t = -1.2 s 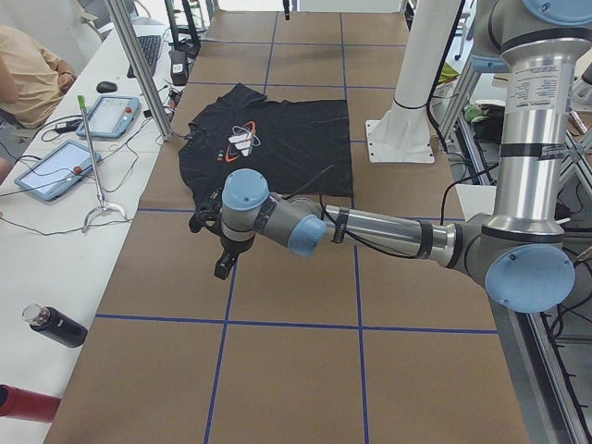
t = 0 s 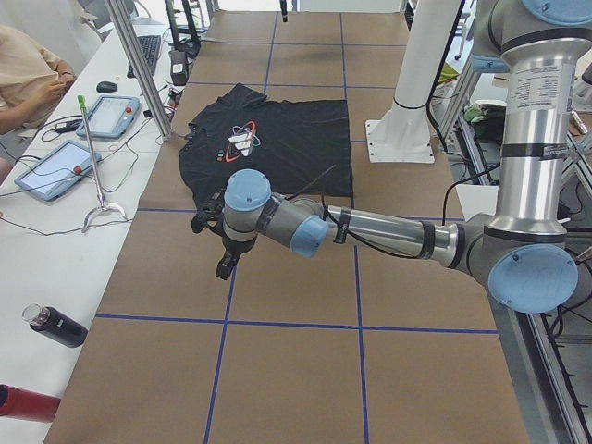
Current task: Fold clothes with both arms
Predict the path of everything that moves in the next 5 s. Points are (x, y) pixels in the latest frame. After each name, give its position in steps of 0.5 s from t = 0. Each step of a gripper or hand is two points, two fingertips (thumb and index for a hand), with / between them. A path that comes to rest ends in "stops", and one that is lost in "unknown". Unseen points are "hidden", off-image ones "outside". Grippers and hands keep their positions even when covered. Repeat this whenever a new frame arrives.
robot's left gripper: (226, 274)/(243, 247) (224, 270)/(241, 243) (222, 266)/(240, 240) stops
robot's right gripper: (286, 23)/(285, 16) (274, 36)/(272, 29) (258, 58)/(259, 52) (251, 74)/(251, 67) (243, 78)/(245, 70) (238, 79)/(242, 72) (240, 84)/(243, 76) (241, 85)/(243, 80) stops

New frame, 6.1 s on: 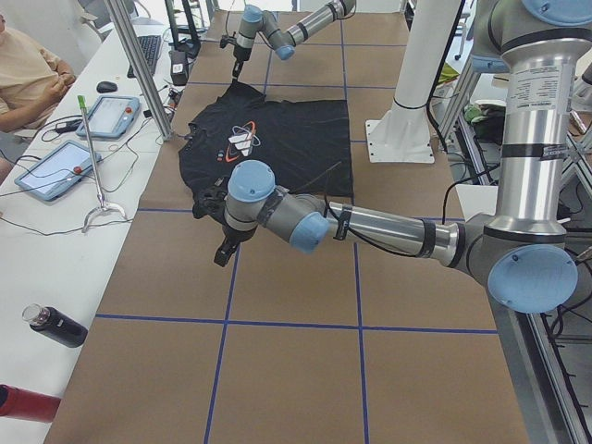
human hand on the left: (58, 83)/(66, 85) (59, 84)/(66, 85) (59, 84)/(66, 86) (59, 84)/(67, 86) (43, 80)/(49, 79) (35, 79)/(41, 78) (33, 77)/(39, 78) (52, 75)/(59, 76) (45, 73)/(52, 75) (35, 70)/(43, 72) (9, 61)/(16, 60)
robot's left gripper: (224, 260)/(242, 234) (224, 257)/(242, 231) (221, 251)/(238, 225) (217, 210)/(234, 187) (227, 178)/(238, 157) (214, 199)/(226, 180) (201, 216)/(211, 199) (191, 216)/(198, 204) (194, 214)/(201, 204) stops
robot's right gripper: (235, 83)/(235, 83) (232, 103)/(232, 103) (227, 112)/(228, 112) (226, 116)/(227, 116) (223, 117)/(230, 110) (243, 102)/(249, 97) (253, 96)/(258, 91) stops

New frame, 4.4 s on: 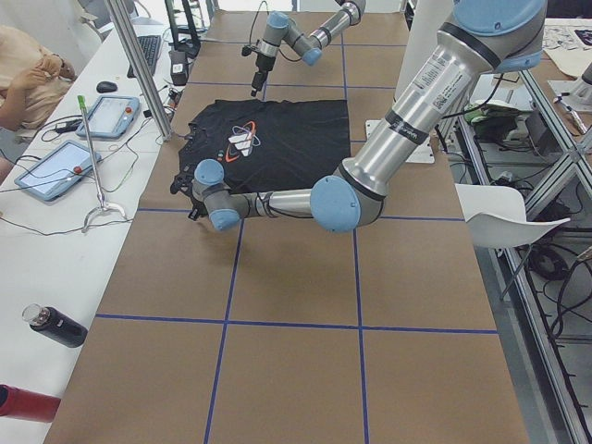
human hand on the left: (39, 71)/(46, 74) (12, 62)/(19, 61) outside outside (33, 67)/(42, 71) outside outside outside (32, 68)/(41, 71) stops
robot's left gripper: (196, 216)/(201, 207) (197, 215)/(202, 207) (197, 214)/(201, 207) (197, 215)/(201, 208) (200, 210)/(200, 209) (206, 178)/(206, 178) (213, 147)/(213, 147) (216, 142)/(216, 142) (215, 144)/(217, 133) (227, 140)/(230, 123) (232, 140)/(235, 122)
robot's right gripper: (254, 96)/(259, 92) (254, 97)/(259, 92) (254, 98)/(259, 92) (254, 97)/(259, 92) (253, 97)/(259, 92) (252, 95)/(257, 90) (252, 95)/(257, 90) (252, 95)/(257, 90) (252, 95)/(257, 90) (268, 100)/(275, 94) (303, 96)/(313, 90)

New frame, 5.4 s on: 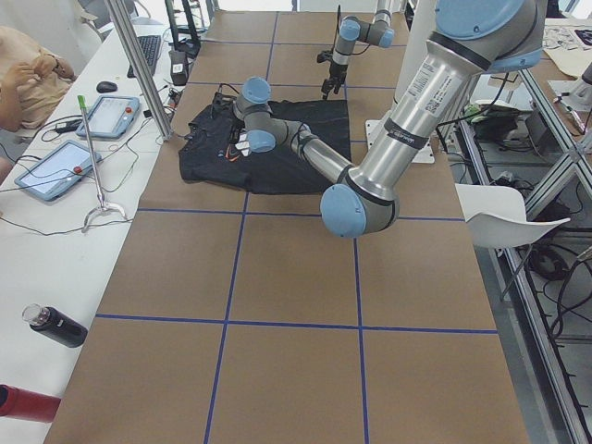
human hand on the left: (29, 67)/(37, 71) (29, 67)/(37, 71) (29, 67)/(37, 71) (29, 67)/(37, 71) (29, 67)/(38, 71) (28, 68)/(36, 72) (21, 73)/(28, 76) (14, 77)/(20, 80) (25, 107)/(32, 112) (33, 122)/(41, 129) outside
robot's left gripper: (230, 140)/(233, 122) (232, 140)/(235, 122) (234, 142)/(237, 124) (234, 142)/(238, 125) (233, 144)/(236, 127) (233, 145)/(236, 128) (233, 145)/(236, 128) (233, 145)/(236, 127) (248, 157)/(251, 140) (297, 176)/(297, 156) (322, 181)/(318, 160)
robot's right gripper: (326, 100)/(336, 95) (341, 105)/(350, 99) (345, 104)/(351, 100) (346, 103)/(351, 99) stops

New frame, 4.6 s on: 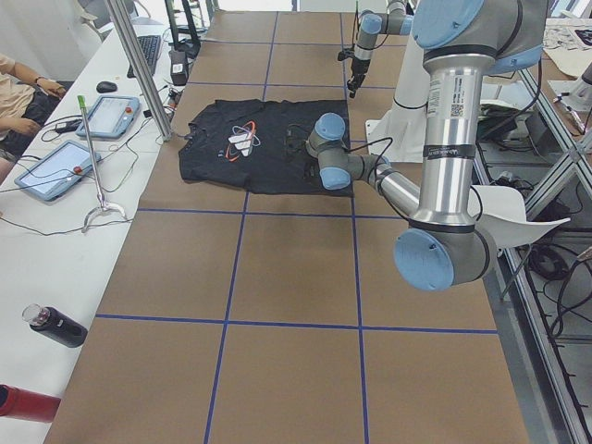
human hand on the left: (33, 122)/(41, 129) outside outside outside outside outside (63, 82)/(70, 82) (53, 52)/(58, 47) (13, 5)/(6, 3) (32, 32)/(34, 30) (47, 66)/(54, 66)
human hand on the right: (57, 95)/(65, 93) (58, 96)/(64, 96) (58, 96)/(63, 99) outside outside outside (68, 82)/(72, 87) (63, 87)/(69, 91) (61, 87)/(68, 90) (60, 85)/(66, 89) outside
robot's left gripper: (303, 177)/(303, 157) (322, 181)/(319, 160) (324, 181)/(320, 160) (324, 181)/(321, 160) (325, 181)/(321, 160) (328, 180)/(324, 159) (341, 182)/(336, 162) (344, 192)/(338, 174) (348, 195)/(342, 180) (353, 196)/(348, 183) (352, 198)/(348, 187)
robot's right gripper: (352, 98)/(352, 98) (347, 100)/(348, 99) (341, 102)/(348, 97) (341, 104)/(348, 98) (342, 104)/(346, 101) (343, 101)/(343, 101) stops

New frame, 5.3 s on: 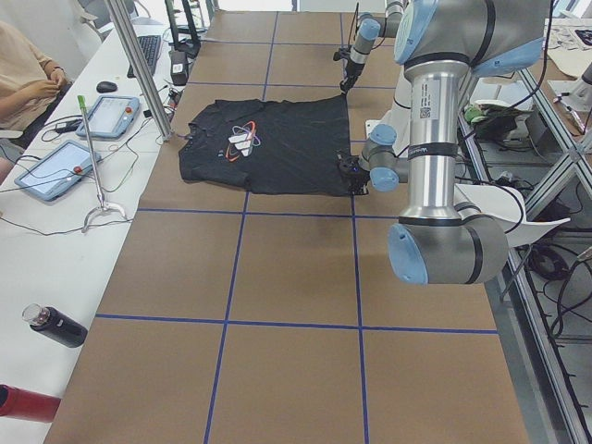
black printed T-shirt: (267, 146) (270, 144) (273, 142) (267, 143) (255, 144) (242, 144) (241, 143) (239, 143) stops
human hand on the left: (53, 84)/(60, 88) (51, 81)/(58, 85) (49, 77)/(56, 82) (38, 53)/(44, 54) (36, 43)/(43, 41) (62, 85)/(70, 87) (60, 85)/(68, 87) (59, 85)/(66, 87) (58, 83)/(65, 85) stops
robot's left gripper: (351, 195)/(349, 190) (356, 186)/(356, 186) (364, 169)/(364, 169) (351, 149)/(351, 149) (305, 142)/(305, 142) (264, 148)/(264, 148) (243, 163)/(243, 163) (227, 171)/(227, 171) (211, 179)/(211, 179) (203, 182)/(203, 182) (202, 183)/(201, 182)
robot's right gripper: (343, 98)/(343, 98) (341, 96)/(341, 96) (345, 87)/(345, 87) (338, 85)/(338, 84) (304, 80)/(305, 80) (275, 73)/(275, 73) (256, 73)/(256, 73) (239, 80)/(240, 80) (232, 86)/(233, 85) (230, 87)/(230, 87) (229, 92)/(230, 92)

